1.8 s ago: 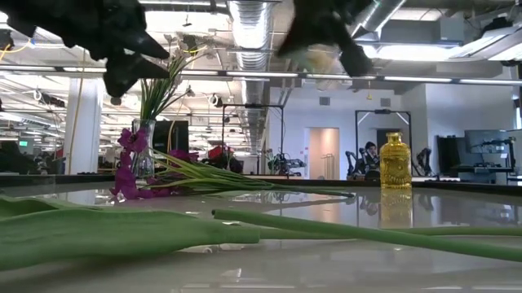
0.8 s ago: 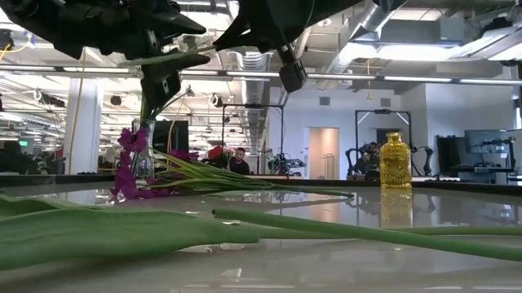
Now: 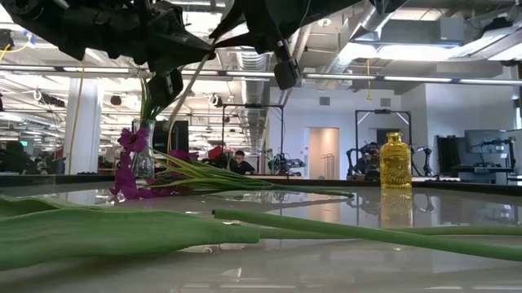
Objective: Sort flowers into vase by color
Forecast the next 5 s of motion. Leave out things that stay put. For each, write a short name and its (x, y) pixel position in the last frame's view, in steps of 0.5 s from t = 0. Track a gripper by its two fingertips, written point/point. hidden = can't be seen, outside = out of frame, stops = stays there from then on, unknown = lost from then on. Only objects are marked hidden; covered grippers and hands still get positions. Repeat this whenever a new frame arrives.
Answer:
peach tulip: (215, 37) (201, 33) (167, 29) (134, 25) (134, 31) (138, 42) (137, 61) (135, 77) (132, 88) (131, 94) (133, 94)
robot's left gripper: (216, 55)/(216, 55) (200, 24)/(200, 24) (158, 19)/(158, 19) (135, 33)/(135, 33) (139, 37)/(139, 37) (142, 51)/(142, 51) (139, 73)/(139, 73) (137, 89)/(137, 89) (131, 94)/(137, 94) (127, 89)/(136, 82) (102, 101)/(101, 82)
robot's right gripper: (215, 43)/(211, 34) (228, 33)/(227, 11) (272, 75)/(274, 65) (274, 87)/(275, 80) (273, 87)/(275, 80) (273, 87)/(275, 81) (273, 87)/(275, 80) (273, 87)/(275, 80) (274, 87)/(275, 80) (273, 85)/(271, 83) (312, 41)/(294, 50)

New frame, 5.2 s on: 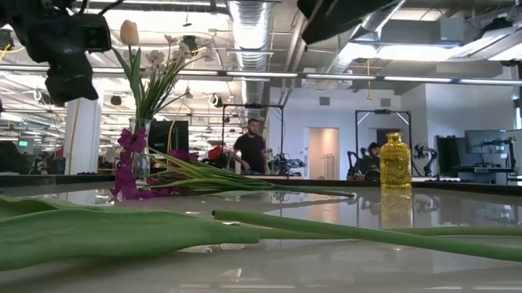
peach tulip: (188, 233) (188, 233) (188, 233) (184, 221) (202, 155) (295, 70) (289, 8) (247, 7) (228, 5) (231, 5) (214, 2)
robot's left gripper: (93, 96)/(88, 74) (81, 63)/(59, 31) (62, 84)/(25, 55) (33, 109)/outside (57, 79)/outside (88, 79)/(49, 54) outside outside outside outside outside
robot's right gripper: (327, 30)/(305, 45) (356, 98)/(319, 112) (390, 207)/(340, 205) (379, 283)/(362, 272) (287, 124)/(287, 124) (298, 65)/(297, 65) outside outside outside outside outside

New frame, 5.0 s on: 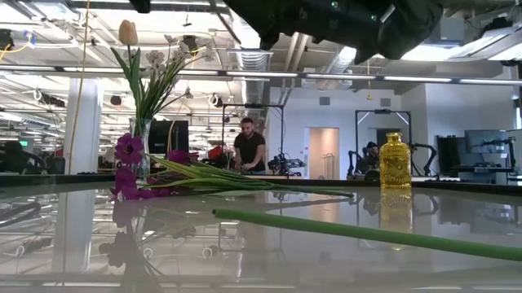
peach tulip: (214, 2) hidden hidden hidden hidden hidden (117, 2) (114, 7) (122, 33) (126, 46) (126, 45)
robot's left gripper: outside outside outside outside outside outside outside (112, 1)/(112, 1) (125, 41)/(125, 41) (129, 52)/(129, 52) (128, 50)/(128, 50)
robot's right gripper: outside (227, 10)/(221, 30) (225, 13)/(221, 32) (225, 13)/(221, 32) (225, 13)/(221, 32) (225, 13)/(221, 33) (226, 14)/(221, 36) (228, 16)/(222, 39) (226, 19)/(222, 42) stops

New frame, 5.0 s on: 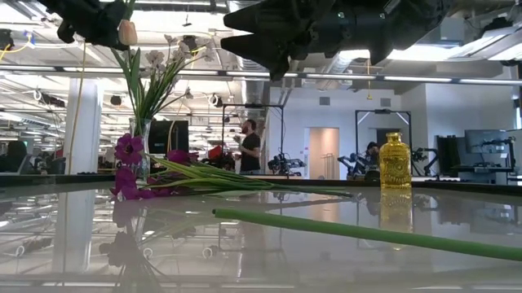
peach tulip: (134, 94) (134, 95) (135, 98) (139, 102) (141, 104) (141, 104) (140, 103) (136, 100) stops
peach tulip: (126, 45) (128, 51) (133, 65) (136, 79) (137, 85) (135, 85) (137, 98) stops
robot's left gripper: (128, 50)/(128, 50) (131, 59)/(131, 59) (135, 70)/(135, 70) (135, 92)/(135, 92) (137, 90)/(137, 90) (137, 90)/(137, 90) (128, 91)/(136, 91) (113, 78)/(120, 78) (117, 71)/(127, 70) stops

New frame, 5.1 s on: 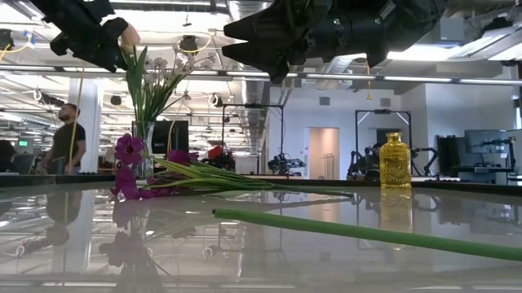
purple flower bunch: (196, 173) (196, 173) (196, 173) (196, 173) (196, 173) (196, 173) (196, 173) (196, 173) (196, 173) (196, 173) (195, 155)
robot's left gripper: (115, 70)/(125, 69) (119, 70)/(121, 70) (123, 68)/(123, 68) (118, 46)/(118, 46) (110, 27)/(110, 27) (114, 75)/(114, 75) (115, 59)/(115, 59) (122, 70)/(122, 70) (128, 79)/(128, 79) (131, 72)/(131, 72) (130, 74)/(130, 74)
robot's right gripper: (226, 29)/(223, 50) (226, 29)/(223, 50) (206, 13)/(208, 32) (155, 47)/(164, 59) (169, 71)/(175, 81) (267, 89)/(265, 104) (266, 124)/(266, 133) (271, 175)/(271, 178) (257, 173)/(259, 174) (255, 179)/(256, 178) (264, 188)/(263, 187)

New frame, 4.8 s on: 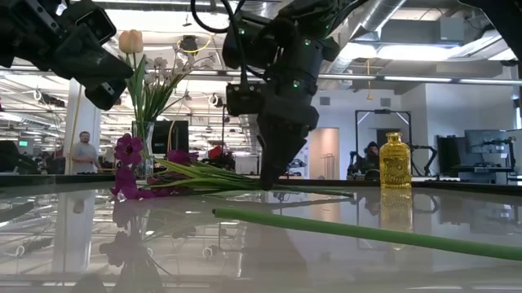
purple flower bunch: (196, 173) (194, 127) (246, 100) (312, 77) (365, 61) (368, 73) (376, 96) (381, 107) stops
robot's left gripper: (130, 73)/(130, 73) (129, 80)/(129, 80) (124, 89)/(124, 89) (127, 92)/(127, 92) (129, 93)/(129, 93) (130, 94)/(130, 94) (130, 94)/(130, 94) (133, 95)/(133, 95) (135, 97)/(135, 97) (128, 93)/(128, 93) (75, 90)/(75, 90)
robot's right gripper: (265, 189)/(264, 188) (256, 147)/(256, 147) (301, 85)/(301, 85) (353, 69)/(353, 69) (370, 82)/(370, 82) (374, 94)/(375, 94) (377, 106)/(385, 106) (388, 117)/(401, 115) (382, 82)/(389, 88) (323, 79)/(326, 89) (238, 78)/(235, 86)

